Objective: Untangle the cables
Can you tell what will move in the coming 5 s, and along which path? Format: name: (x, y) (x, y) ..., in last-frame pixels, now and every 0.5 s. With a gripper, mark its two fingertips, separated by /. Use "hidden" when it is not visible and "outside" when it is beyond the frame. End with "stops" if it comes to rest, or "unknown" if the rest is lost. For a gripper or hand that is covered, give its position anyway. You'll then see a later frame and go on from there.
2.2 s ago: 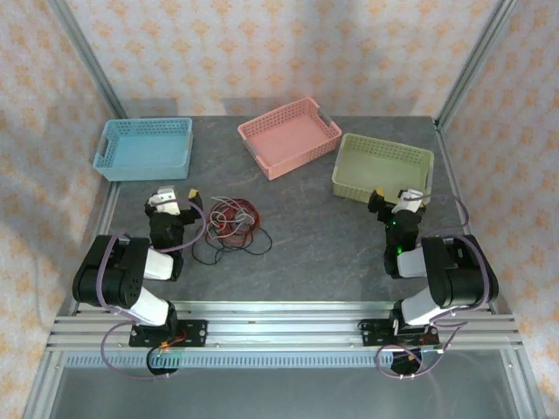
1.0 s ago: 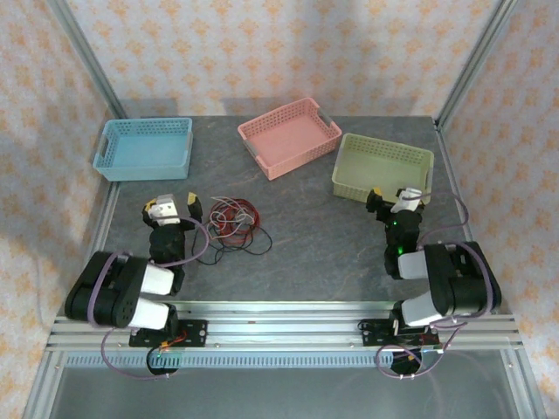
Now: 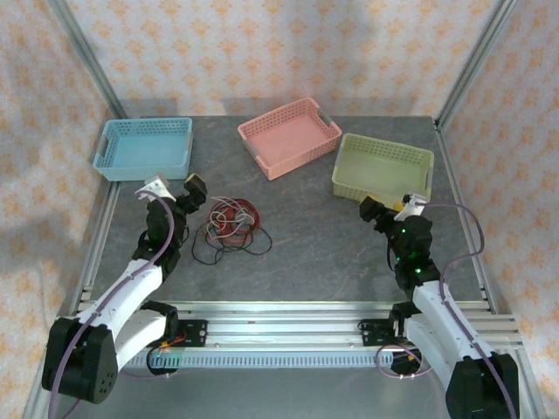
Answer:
green plastic basket: (383, 172) (383, 172) (383, 172) (383, 172) (386, 174) (393, 183) (364, 200) stops
robot's left gripper: (167, 191)/(193, 177) (222, 180)/(249, 174) (252, 167)/(279, 163) (254, 165)/(281, 165) (247, 174)/(275, 174) (246, 173)/(274, 173) (236, 175)/(265, 175) (245, 172)/(273, 173) (302, 168)/(327, 177) (312, 176)/(338, 187) (311, 176)/(337, 187)
robot's right gripper: (369, 196)/(394, 205) (358, 183)/(380, 197) (358, 162)/(381, 180) (335, 160)/(352, 167) (338, 166)/(344, 167) (345, 180)/(348, 181) (318, 218)/(323, 216) (319, 198)/(338, 199) (377, 206)/(393, 222) (378, 213)/(391, 227) (381, 218)/(386, 223)

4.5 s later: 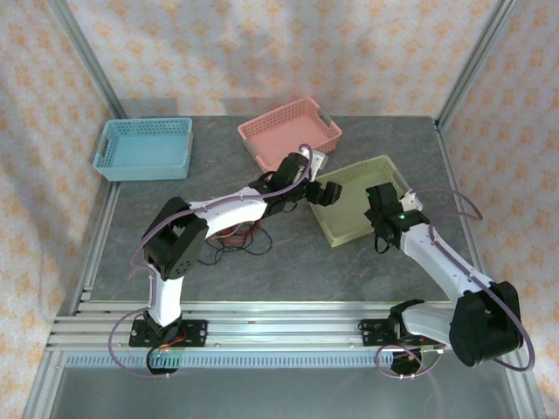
pink plastic basket: (289, 137) (289, 137) (289, 137) (289, 137) (289, 137) (289, 137) (289, 137) (286, 140) (285, 148) (305, 155) (325, 161)
green plastic basket: (362, 200) (362, 197) (360, 192) (360, 191) (359, 191) (352, 186) (339, 176) (340, 172) (348, 164) (370, 163) (391, 162)
robot's left gripper: (312, 176)/(338, 187) (311, 176)/(337, 187) (295, 161)/(320, 167) (268, 154)/(294, 156) (231, 157)/(256, 154) (207, 165)/(233, 159) (197, 168)/(222, 161) (200, 169)/(224, 162) (223, 178)/(245, 173) (259, 180)/(282, 180) (284, 185)/(307, 187)
robot's right gripper: (378, 213)/(391, 227) (380, 218)/(386, 223) (385, 196)/(398, 202) (360, 169)/(382, 185) (324, 160)/(344, 180) (303, 146)/(323, 165) (297, 140)/(317, 155) (307, 148)/(316, 154) (314, 150)/(320, 152) (342, 156)/(348, 156) (355, 156)/(368, 154)

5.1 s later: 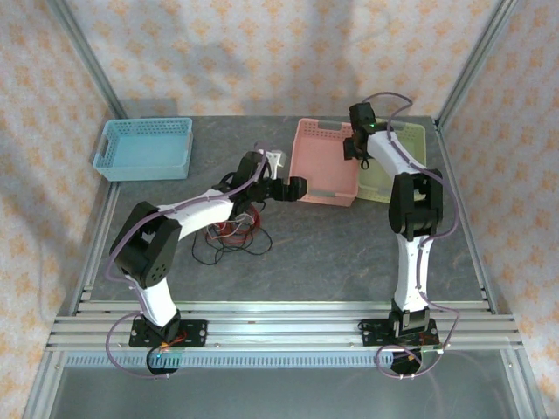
blue plastic basket: (144, 149) (144, 149) (144, 149) (144, 149) (162, 151) (186, 154) (218, 157) (218, 157) (218, 156) (212, 154) (215, 145)
robot's left gripper: (282, 182)/(305, 184) (186, 147)/(213, 136) (161, 151)/(186, 137) (175, 150)/(199, 137) (193, 154)/(216, 143) (237, 156)/(259, 150) (249, 151)/(272, 155) (216, 160)/(239, 172) (221, 175)/(234, 183) (236, 166)/(237, 167) (246, 145)/(246, 145)
robot's right gripper: (352, 154)/(370, 152) (320, 137)/(343, 139) (267, 172)/(292, 171) (273, 167)/(300, 169) (274, 165)/(301, 168) (294, 168)/(318, 175) (306, 169)/(330, 177) (301, 164)/(328, 168) (293, 168)/(318, 170) (296, 171)/(320, 173) (310, 175)/(334, 180)

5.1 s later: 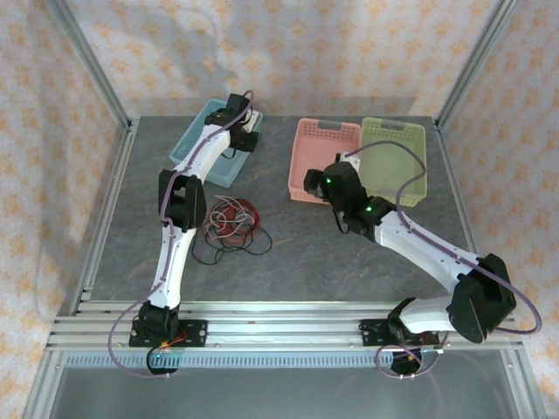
blue plastic basket: (217, 143) (224, 144) (224, 144) (227, 145) (236, 149) (243, 152) (248, 153) stops
green plastic basket: (392, 161) (392, 161) (392, 161) (391, 162) (391, 162) (390, 161) (385, 154) (382, 151) (380, 149) stops
robot's left gripper: (247, 145)/(249, 145) (242, 141)/(259, 142) (227, 163)/(245, 162) (244, 160)/(261, 158) (266, 163)/(282, 163) (276, 171)/(290, 171) (282, 175)/(295, 177) (282, 177)/(294, 179) (266, 153)/(289, 158) (235, 155)/(261, 156) (207, 178)/(235, 173)
robot's right gripper: (313, 175)/(336, 181) (342, 160)/(367, 172) (349, 147)/(374, 158) (350, 150)/(368, 157) (347, 161)/(364, 167) (348, 162)/(358, 165) (346, 153)/(353, 154) (334, 149)/(347, 151) (343, 148)/(362, 153) (326, 199)/(342, 201) (310, 200)/(323, 202)

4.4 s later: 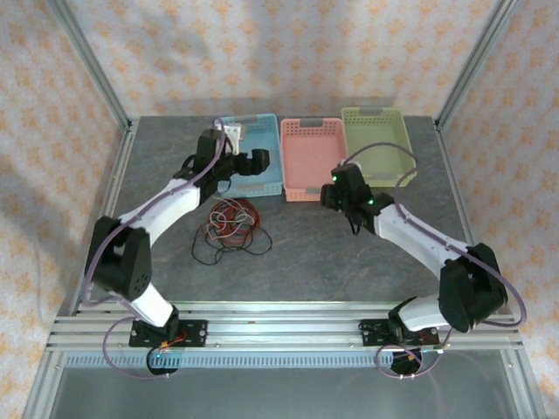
robot's left gripper: (241, 153)/(266, 154) (209, 179)/(237, 175) (201, 181)/(229, 176) (193, 186)/(221, 180) (196, 199)/(220, 191) (201, 180)/(224, 171) (216, 162)/(236, 154) (217, 155)/(238, 146) (184, 180)/(208, 169) (192, 211)/(215, 201) (200, 219)/(223, 210)
robot's right gripper: (329, 192)/(345, 193) (311, 203)/(325, 205) (305, 190)/(318, 192) (304, 186)/(318, 188) (301, 194)/(314, 195) (300, 195)/(312, 196) (305, 195)/(317, 196) (305, 196)/(319, 197) (281, 200)/(302, 200) (282, 183)/(309, 186) (288, 180)/(314, 183)

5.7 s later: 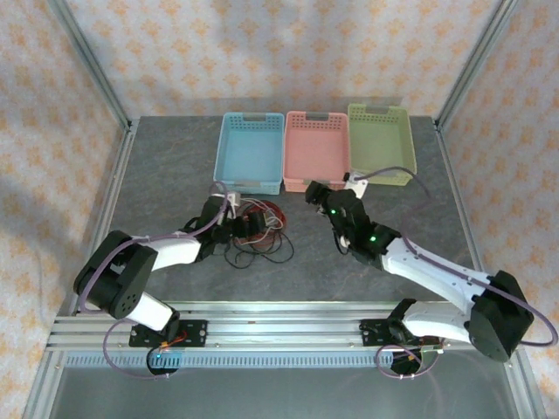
red coiled cable: (261, 223) (291, 223) stops
white cable: (259, 220) (290, 222) (288, 222) (287, 223) (287, 223) (287, 223) (290, 223) (291, 223) (292, 221) (295, 217) (301, 212)
black cable: (258, 247) (290, 249) stops
robot's left gripper: (240, 222)/(263, 219) (277, 224)/(299, 223) (255, 206)/(281, 206) (262, 219)/(289, 222) (261, 224)/(290, 226) (258, 224)/(286, 224) (253, 223)/(281, 220) (263, 218)/(291, 216) (265, 221)/(292, 219) (261, 224)/(289, 223) (260, 225)/(289, 223)
robot's right gripper: (316, 183)/(339, 192) (328, 198)/(349, 206) (314, 227)/(332, 226) (311, 221)/(323, 220) (310, 219)/(318, 218) (307, 222)/(315, 220) (311, 220)/(312, 219) (311, 218)/(311, 218) (311, 214)/(311, 214) (315, 205)/(315, 205) (331, 184)/(331, 184)

